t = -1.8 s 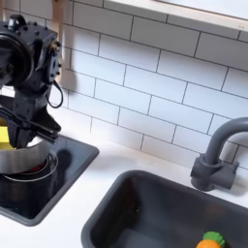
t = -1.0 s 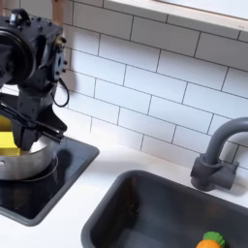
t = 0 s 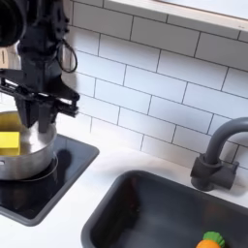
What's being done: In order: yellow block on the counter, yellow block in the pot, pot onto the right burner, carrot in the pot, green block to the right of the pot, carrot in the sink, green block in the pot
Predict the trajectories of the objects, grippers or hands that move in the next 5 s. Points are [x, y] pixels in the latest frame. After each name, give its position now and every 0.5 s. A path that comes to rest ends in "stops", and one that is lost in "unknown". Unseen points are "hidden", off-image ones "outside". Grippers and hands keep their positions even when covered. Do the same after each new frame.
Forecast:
gripper: [38, 117] [54, 123] [89, 149] [122, 168] [138, 189] [163, 213] [185, 233] [193, 243] outside outside outside

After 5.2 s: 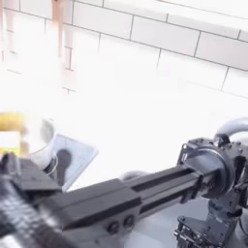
toy carrot: hidden hidden [201, 246] [188, 237] [169, 222] [139, 196] [108, 170] [75, 147] [43, 130] [19, 128] [6, 124]
gripper: outside outside outside [191, 245] [174, 219] [146, 191] [114, 168] [81, 144] [49, 126] [23, 124] [10, 120]

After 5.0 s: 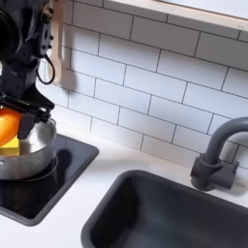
toy carrot: [6, 124] [7, 121] [13, 137] [25, 147] stops
gripper: [10, 120] [13, 116] [11, 120] [7, 120] outside outside outside outside outside outside outside

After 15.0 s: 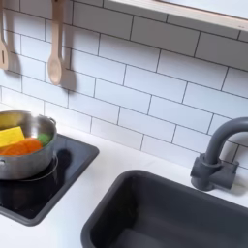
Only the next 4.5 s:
green block: hidden [2, 145] [15, 160] [32, 178] [45, 191] [47, 195] [46, 197] [45, 196] [43, 196] [42, 195]
gripper: outside outside [6, 149] [26, 170] [43, 183] [43, 188] [46, 188] [42, 181] outside outside

